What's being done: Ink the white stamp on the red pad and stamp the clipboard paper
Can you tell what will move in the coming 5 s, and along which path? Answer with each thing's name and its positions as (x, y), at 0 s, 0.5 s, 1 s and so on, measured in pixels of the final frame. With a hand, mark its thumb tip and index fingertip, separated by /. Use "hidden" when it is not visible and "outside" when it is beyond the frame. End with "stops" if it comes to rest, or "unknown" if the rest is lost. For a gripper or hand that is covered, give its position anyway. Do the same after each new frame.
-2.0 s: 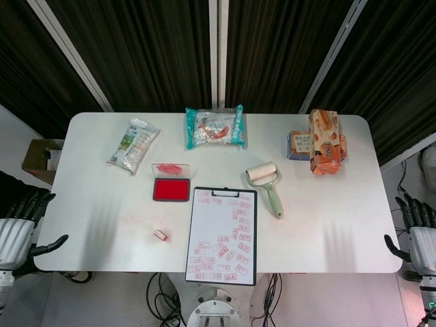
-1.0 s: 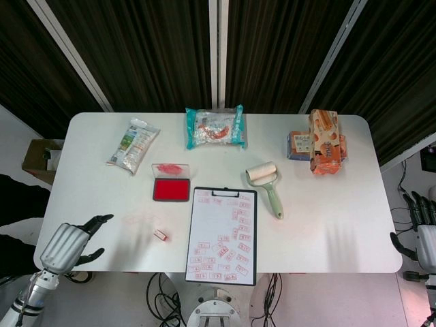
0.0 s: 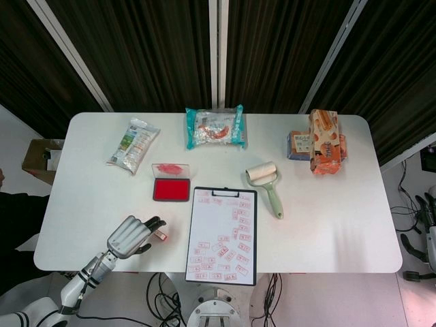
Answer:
small white stamp: (160, 235) (160, 235) (160, 235) (160, 235) (158, 234) (162, 222) (173, 200) (176, 191) (174, 187) stops
left robot hand: (150, 245)/(165, 223) (155, 242)/(164, 228) (158, 239)/(165, 229) (160, 238)/(166, 230) (160, 238)/(163, 231) (163, 226)/(165, 219) (174, 204)/(174, 196) (178, 194)/(179, 187) (176, 190)/(177, 182) stops

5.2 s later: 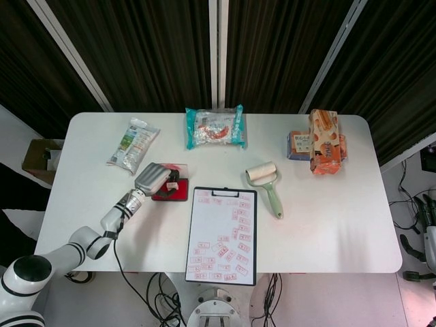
small white stamp: (172, 186) (174, 186) (186, 201) (197, 208) (201, 205) (204, 203) stops
left robot hand: (174, 189)/(175, 182) (176, 189)/(176, 182) (187, 205)/(190, 197) (198, 213)/(202, 205) (203, 208)/(206, 201) (206, 206)/(208, 199) stops

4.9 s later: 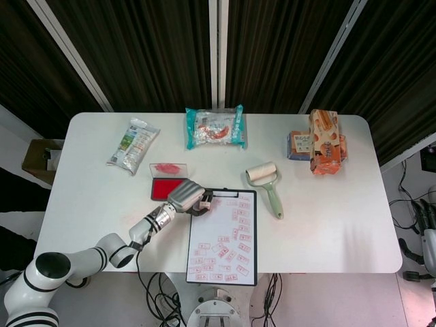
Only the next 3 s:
small white stamp: (205, 205) (204, 203) (178, 208) (153, 215) (141, 218) stops
left robot hand: (207, 209)/(208, 202) (206, 207)/(208, 200) (180, 212)/(181, 204) (155, 219)/(156, 211) (143, 222)/(144, 214) (142, 222)/(143, 215) (144, 223)/(146, 212)

